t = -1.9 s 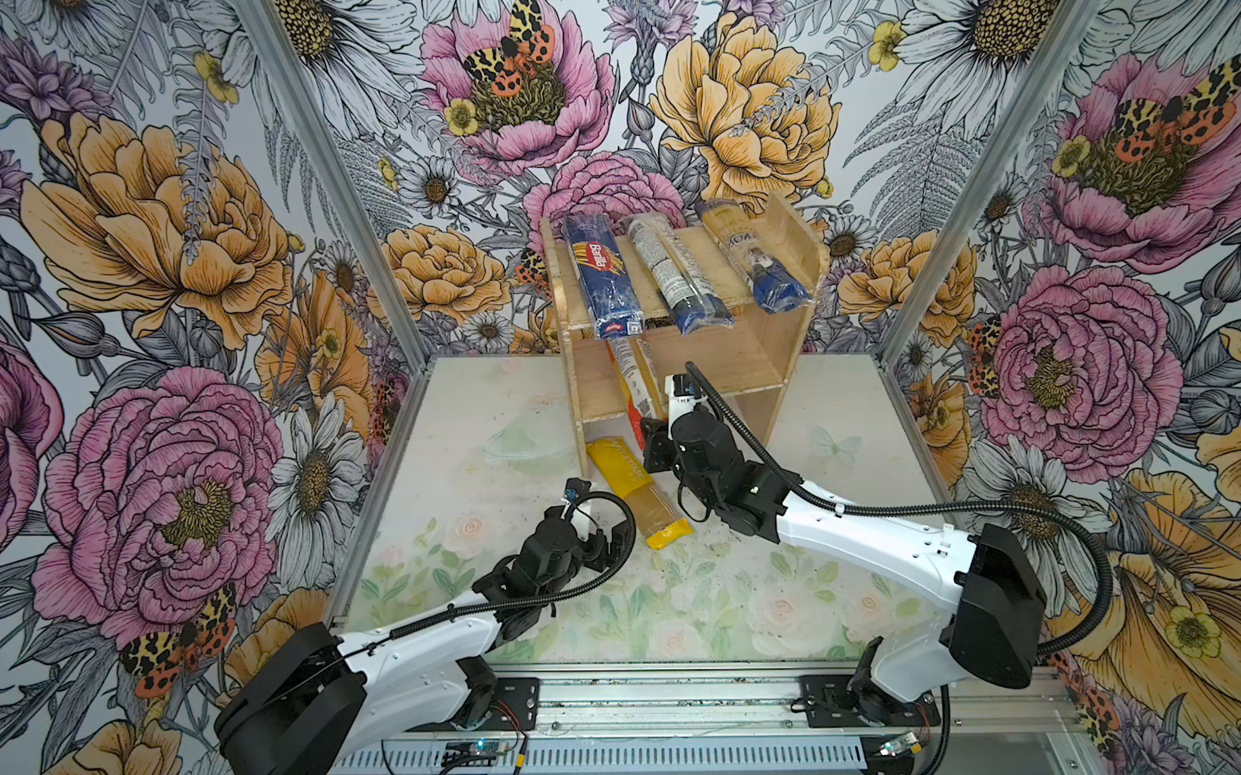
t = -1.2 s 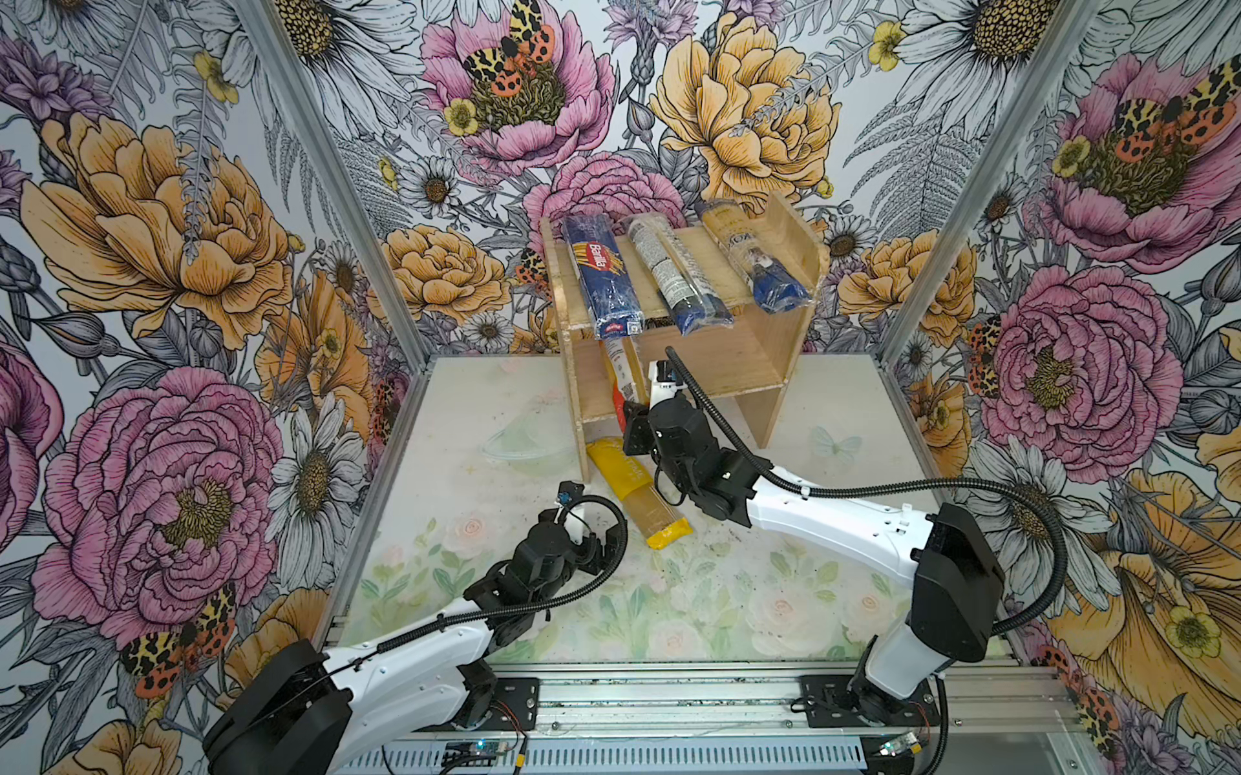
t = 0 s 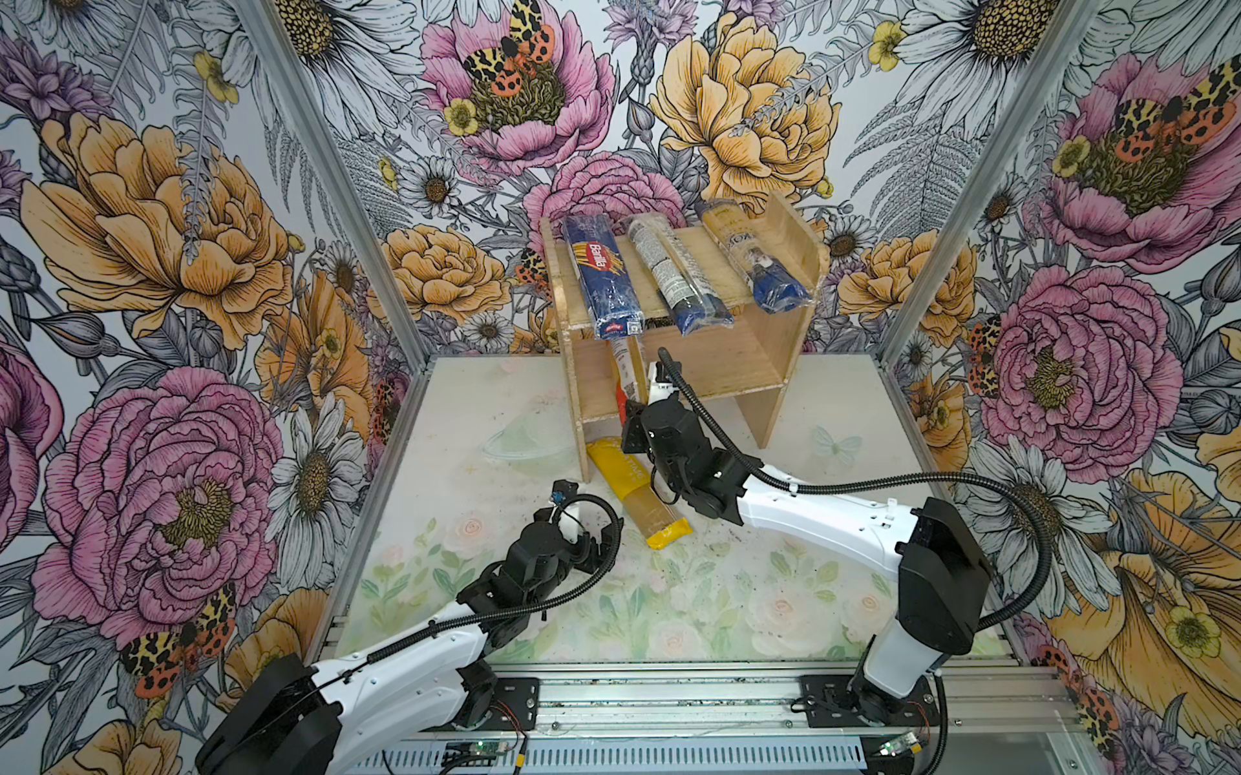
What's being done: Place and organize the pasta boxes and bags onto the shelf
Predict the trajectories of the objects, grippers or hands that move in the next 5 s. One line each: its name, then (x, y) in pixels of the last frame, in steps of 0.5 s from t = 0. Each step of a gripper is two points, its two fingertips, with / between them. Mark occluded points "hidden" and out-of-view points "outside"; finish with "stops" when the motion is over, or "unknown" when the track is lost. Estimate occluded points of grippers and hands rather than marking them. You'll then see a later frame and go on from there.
robot's right gripper: (628, 402)/(642, 402) (632, 401)/(646, 401) (640, 401)/(654, 400) (645, 406)/(659, 406) (645, 406)/(658, 406) (641, 401)/(660, 401) (637, 396)/(661, 397) (638, 391)/(667, 391) (649, 399)/(681, 395) (700, 425)/(734, 420) (711, 481)/(742, 476)

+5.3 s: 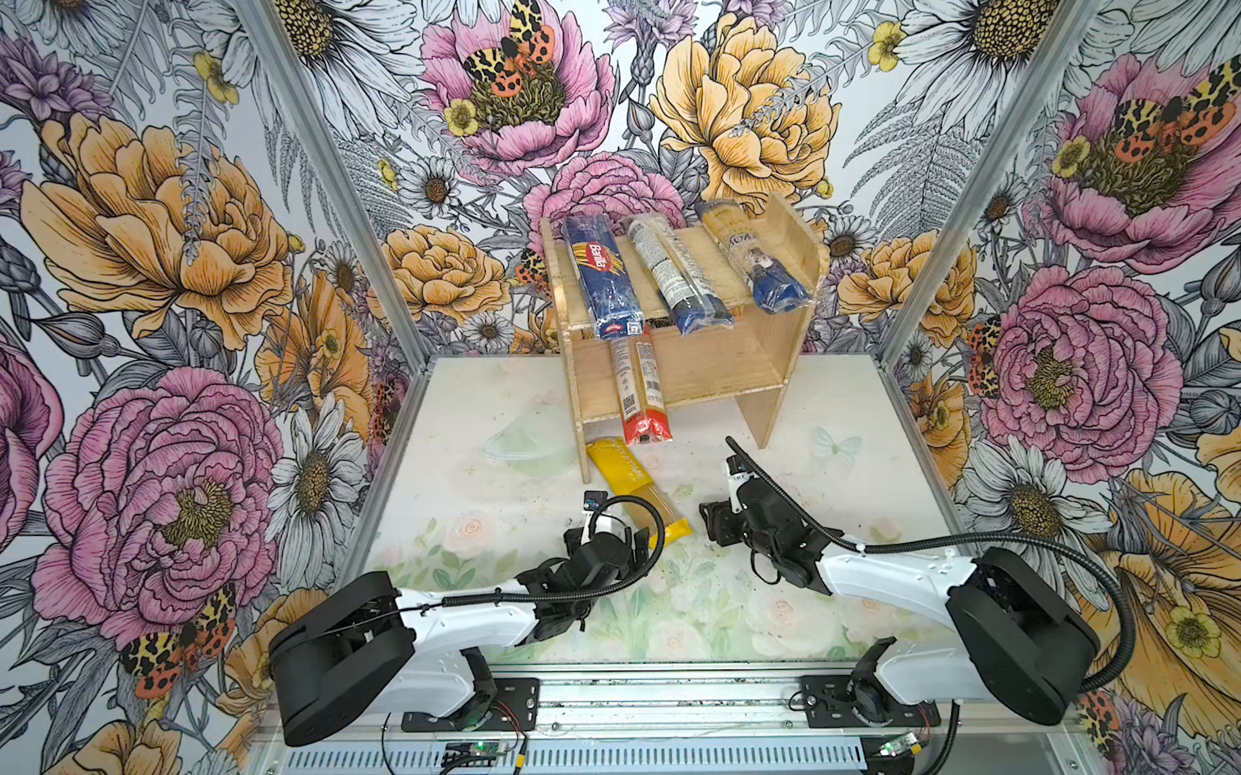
yellow spaghetti bag: (638, 492) (638, 492) (626, 492) (625, 492) (626, 492) (626, 492) (624, 492) (623, 492) (625, 497) (645, 504) (665, 507)
robot's left gripper: (598, 527)/(647, 531) (600, 533)/(649, 535) (585, 541)/(634, 540) (581, 543)/(630, 544) (613, 537)/(662, 537) (613, 538)/(661, 532) (612, 535)/(659, 528) (616, 535)/(643, 531) (615, 538)/(641, 534) (631, 546)/(655, 549) (647, 543)/(671, 550)
robot's right gripper: (701, 507)/(729, 501) (687, 524)/(715, 515) (659, 533)/(684, 521) (681, 524)/(708, 513) (714, 512)/(742, 506) (719, 512)/(747, 507) (721, 511)/(749, 506) (722, 511)/(750, 507) (726, 509)/(753, 505) (735, 507)/(763, 505) (752, 505)/(780, 507)

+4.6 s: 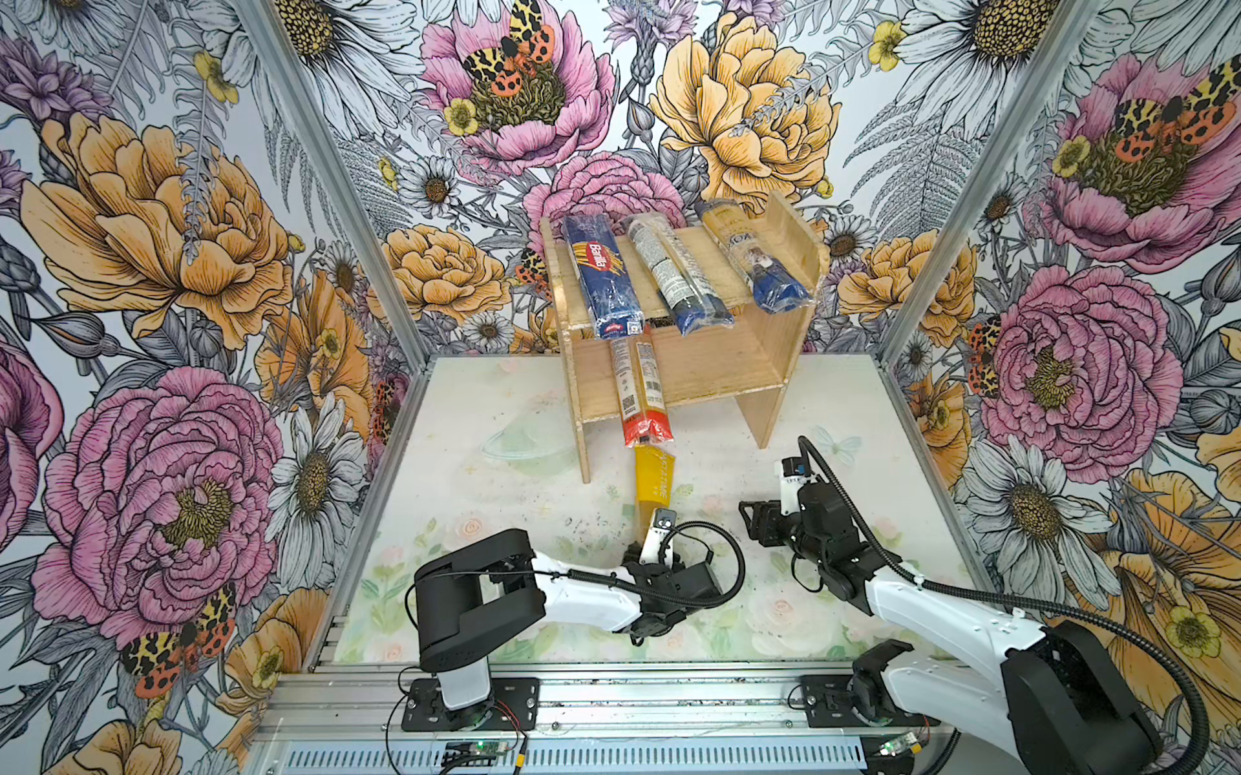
yellow spaghetti bag: (654, 506) (669, 507) (687, 505) (717, 494) (731, 479) (745, 465) (756, 451) (746, 421) (736, 390) (732, 375) (731, 367)
robot's left gripper: (636, 544)/(660, 549) (653, 542)/(677, 550) (664, 535)/(687, 543) (691, 534)/(716, 547) (699, 514)/(725, 527) (711, 500)/(737, 514) (721, 490)/(748, 504) (721, 468)/(749, 478) (713, 430)/(741, 433) (732, 425)/(757, 427) (729, 398)/(755, 396)
robot's right gripper: (741, 506)/(769, 505) (754, 507)/(782, 509) (760, 509)/(787, 513) (767, 506)/(795, 513) stops

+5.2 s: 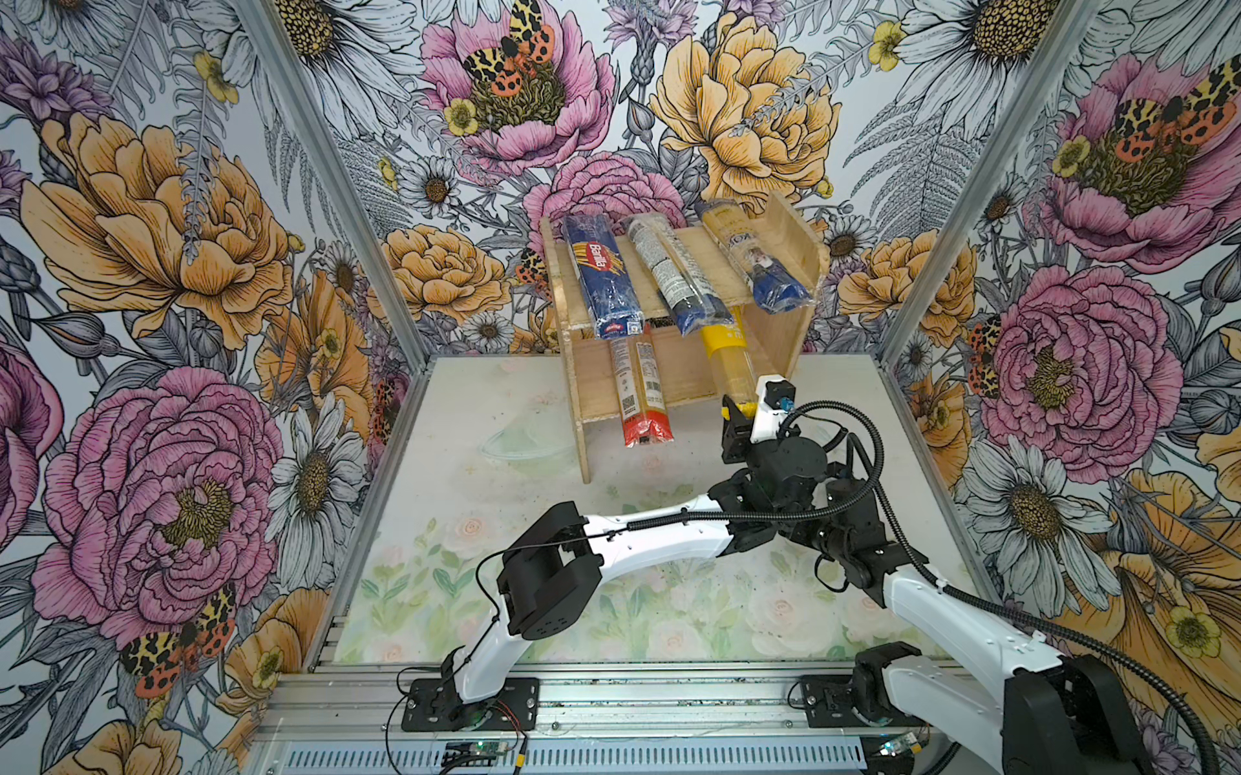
yellow spaghetti bag: (731, 364) (726, 362) (721, 360) (716, 358) (713, 358) stops

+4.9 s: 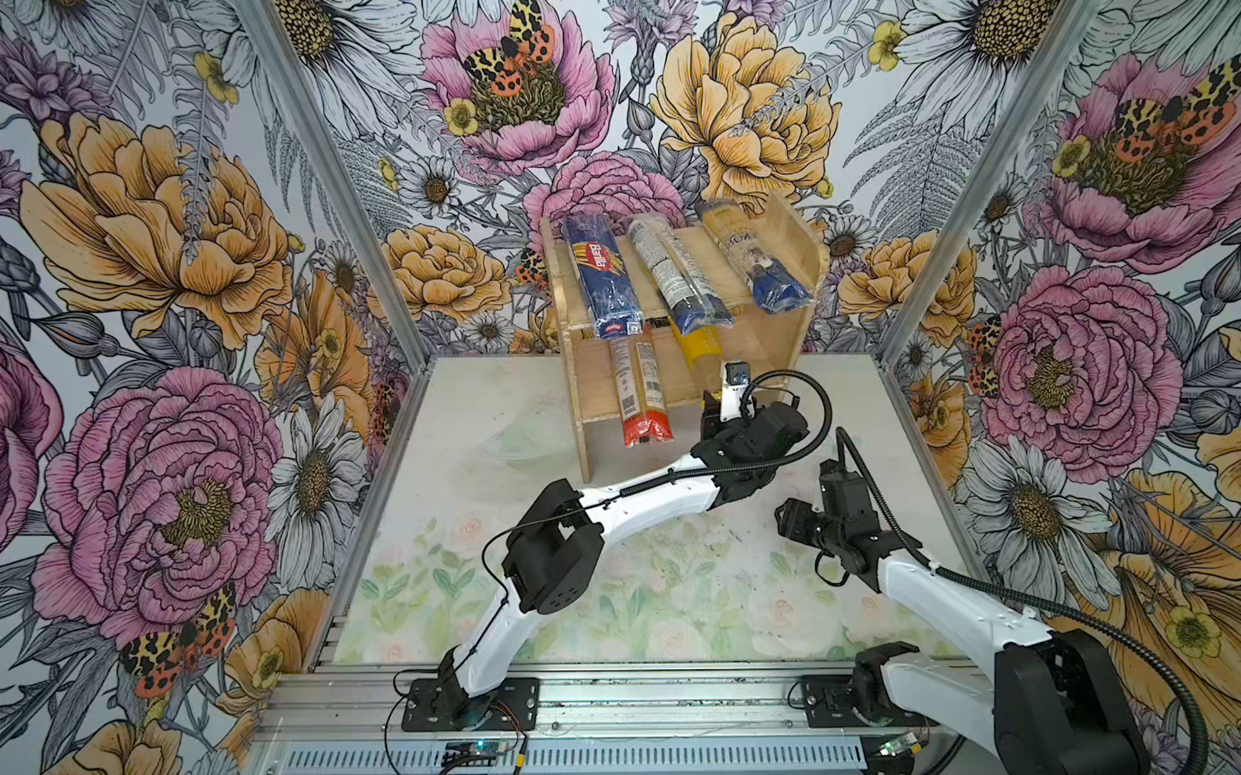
robot's left gripper: (706, 392)/(728, 390) (705, 392)/(727, 389) (690, 394)/(738, 390) (688, 394)/(739, 389) (688, 394)/(739, 389) (687, 391)/(740, 386) (693, 392)/(747, 389) (697, 393)/(752, 391) (701, 393)/(758, 391) (694, 412)/(754, 414) (655, 425)/(718, 426)

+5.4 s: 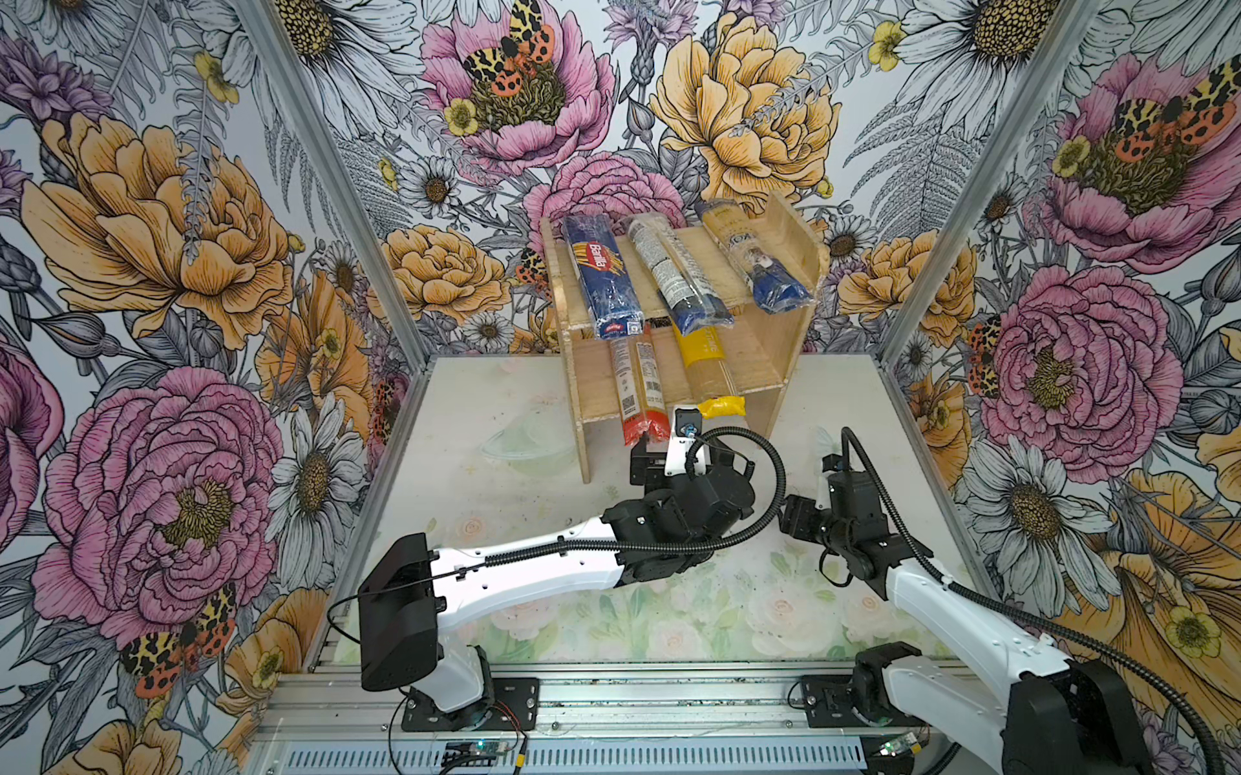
robot's left gripper: (647, 434)/(709, 435) (628, 446)/(690, 448) (604, 458)/(666, 459) (572, 467)/(634, 467) (525, 475)/(586, 470) (492, 465)/(552, 456) (470, 456)/(528, 447) stops
robot's right gripper: (777, 506)/(809, 513) (777, 506)/(809, 513) (777, 496)/(809, 502) (780, 483)/(814, 485) (799, 478)/(835, 481) (821, 472)/(857, 478) (828, 459)/(864, 465) (828, 453)/(863, 459) stops

